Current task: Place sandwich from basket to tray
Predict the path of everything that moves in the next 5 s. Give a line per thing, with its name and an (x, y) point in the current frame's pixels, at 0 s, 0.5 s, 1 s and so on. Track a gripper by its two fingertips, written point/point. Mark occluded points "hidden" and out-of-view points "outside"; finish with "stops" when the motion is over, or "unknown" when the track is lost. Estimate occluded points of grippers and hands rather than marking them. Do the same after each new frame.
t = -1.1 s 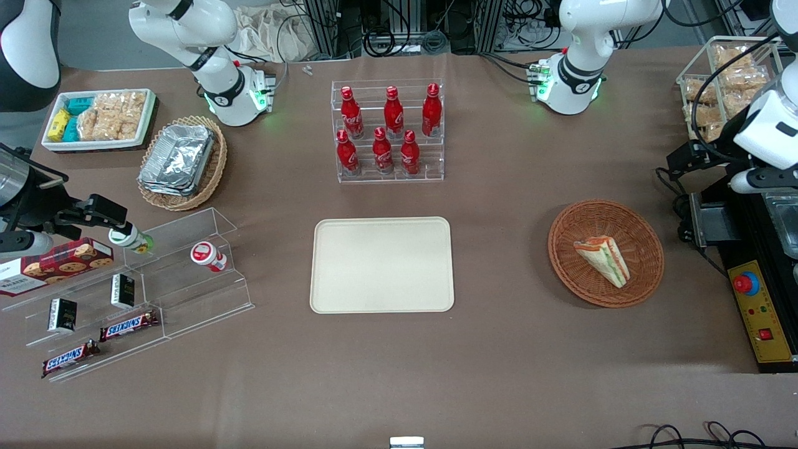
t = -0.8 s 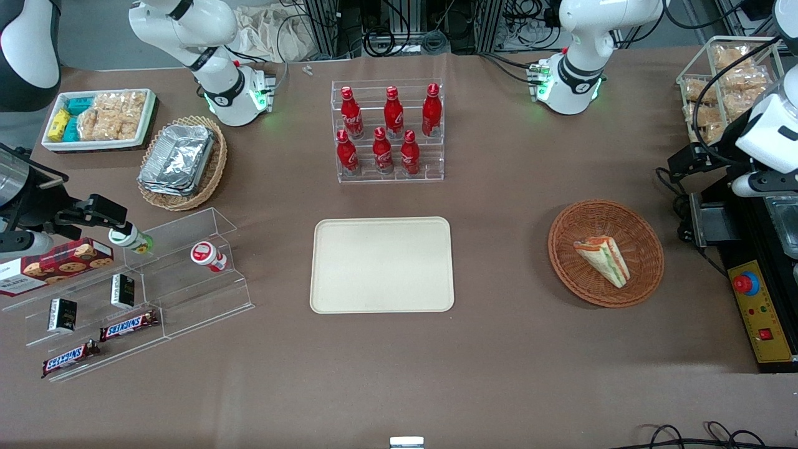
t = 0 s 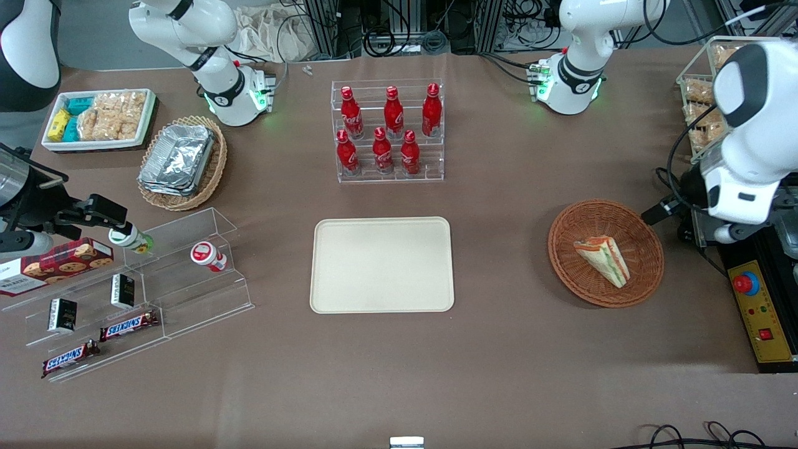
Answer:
wrapped triangular sandwich: (603, 259) (603, 259) (603, 259) (603, 259) (603, 259) (609, 251) (619, 239) (628, 227) (564, 234) (469, 250) (445, 259)
gripper: (647, 223)/(680, 201) (626, 250)/(651, 227) (608, 265)/(631, 242) (603, 260)/(625, 238) (598, 260)/(620, 238) (596, 260)/(613, 243) (603, 256)/(609, 250) (630, 229)/(635, 225) (557, 199)/(564, 198) (455, 226)/(461, 226) (434, 247)/(440, 248)

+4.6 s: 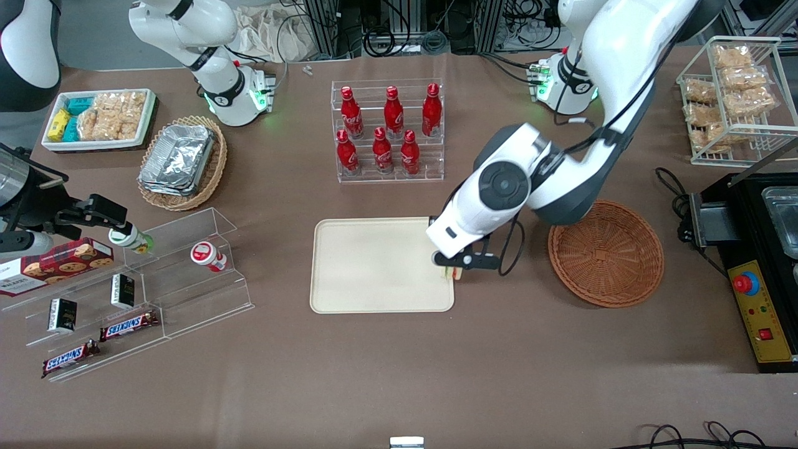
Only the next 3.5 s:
wrapped triangular sandwich: (455, 254) (441, 260) (431, 264) stops
gripper: (448, 235)/(454, 236) (432, 249)/(437, 250) (429, 251)/(434, 251) (420, 257)/(447, 258) (486, 279)/(525, 272) (559, 254)/(602, 240) (585, 241)/(628, 223) (664, 234)/(712, 224)

